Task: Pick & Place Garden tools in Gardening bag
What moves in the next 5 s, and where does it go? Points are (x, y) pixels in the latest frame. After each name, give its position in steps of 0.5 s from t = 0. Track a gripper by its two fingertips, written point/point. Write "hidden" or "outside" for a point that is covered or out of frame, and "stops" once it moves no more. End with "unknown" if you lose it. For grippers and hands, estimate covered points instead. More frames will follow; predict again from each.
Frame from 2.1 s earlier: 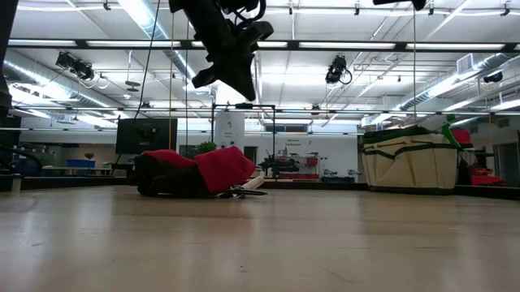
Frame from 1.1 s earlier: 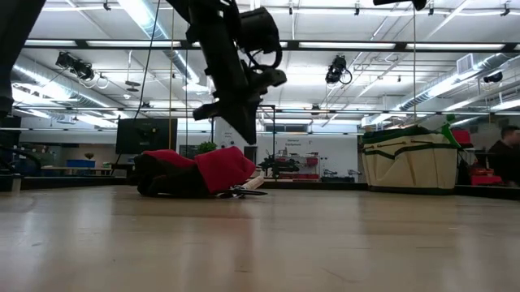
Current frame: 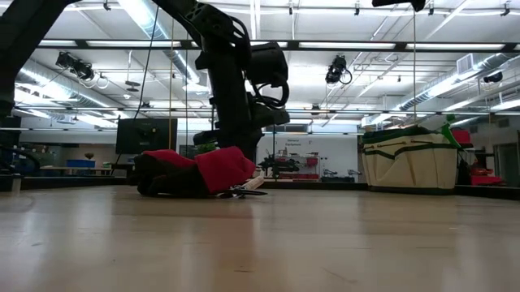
wooden-handled garden trowel: (241, 187) (241, 187) (241, 187) (241, 187) (241, 187) (241, 187) (241, 187) (242, 187) (242, 187) (245, 176) (248, 161)
robot's left gripper: (248, 177)/(250, 177) (249, 177)/(259, 175) (244, 177)/(262, 174) (243, 177)/(260, 173) (242, 190)/(258, 188) (242, 192)/(258, 190) (245, 192)/(256, 190) (247, 192)/(254, 191) (247, 192)/(254, 191) (251, 168)/(258, 166) (252, 157)/(259, 155)

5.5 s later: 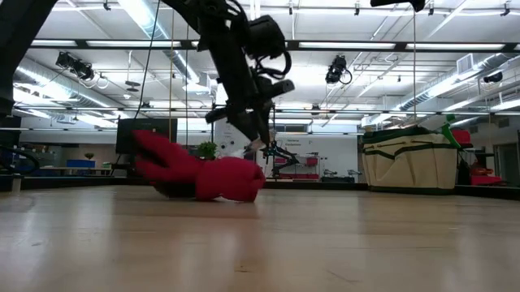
wooden-handled garden trowel: (251, 147) (274, 105) (293, 61) (304, 25) (317, 10) (322, 3) stops
red and black gardening glove: (197, 170) (213, 170) stops
robot's left gripper: (261, 145)/(268, 143) (284, 103)/(290, 100) (302, 56)/(307, 52) (311, 18)/(316, 13) outside outside outside outside stops
robot's right gripper: (372, 4)/(372, 4) (372, 4)/(372, 4) (372, 3)/(372, 3) (370, 0)/(370, 0) outside outside outside outside outside outside outside

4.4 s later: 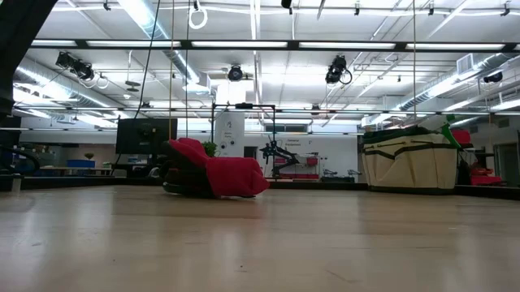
wooden-handled garden trowel: (323, 2) (323, 2) (323, 2) (323, 2) (323, 2) (323, 2) (322, 2) (322, 2) (327, 1) (338, 1) (355, 3)

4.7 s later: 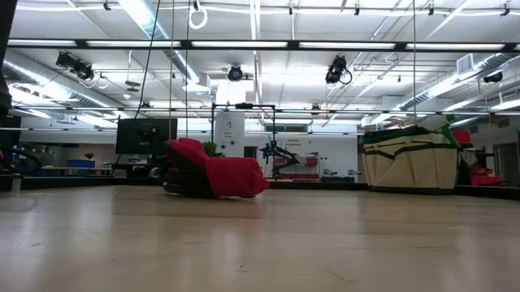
wooden-handled garden trowel: (344, 2) (362, 5) (372, 18) (373, 42) (377, 56) (383, 68) (393, 75) (401, 79) (410, 78) (434, 73) (449, 73)
robot's right gripper: outside outside outside (367, 6)/(367, 10) (372, 22)/(373, 25) (378, 37)/(380, 39) (387, 47)/(390, 48) (396, 51)/(399, 52) (401, 51)/(405, 52) (429, 43)/(433, 44) (441, 42)/(445, 42)

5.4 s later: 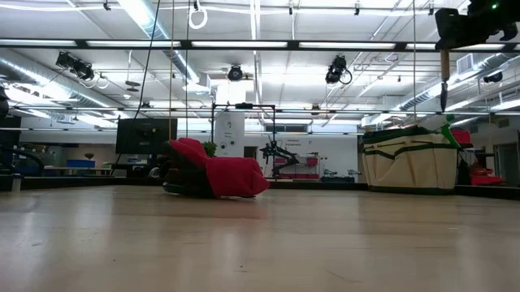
wooden-handled garden trowel: (444, 78) (437, 88) (435, 95) (435, 97) (441, 103) (440, 109) (436, 112) (433, 115) (431, 117) stops
robot's right gripper: (436, 49)/(440, 49) (429, 61)/(433, 61) (428, 66)/(433, 67) (430, 73)/(434, 73) (432, 75)/(437, 75) (429, 82)/(434, 82) (424, 87)/(429, 86) (419, 90)/(424, 90) (419, 91)/(424, 91) (417, 91)/(423, 91) (414, 91)/(423, 91)

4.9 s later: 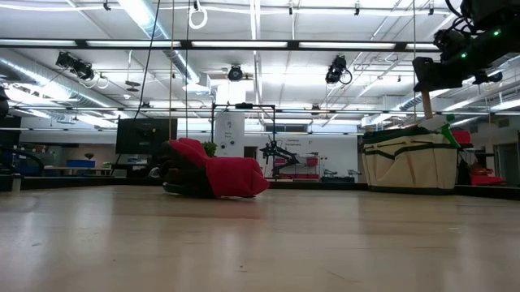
robot's right gripper: (414, 91)/(422, 91) (413, 91)/(424, 91) (413, 82)/(424, 83) (412, 74)/(422, 75) (416, 45)/(427, 46) (411, 32)/(419, 37) (403, 25)/(409, 32) (398, 10)/(398, 16) outside outside outside

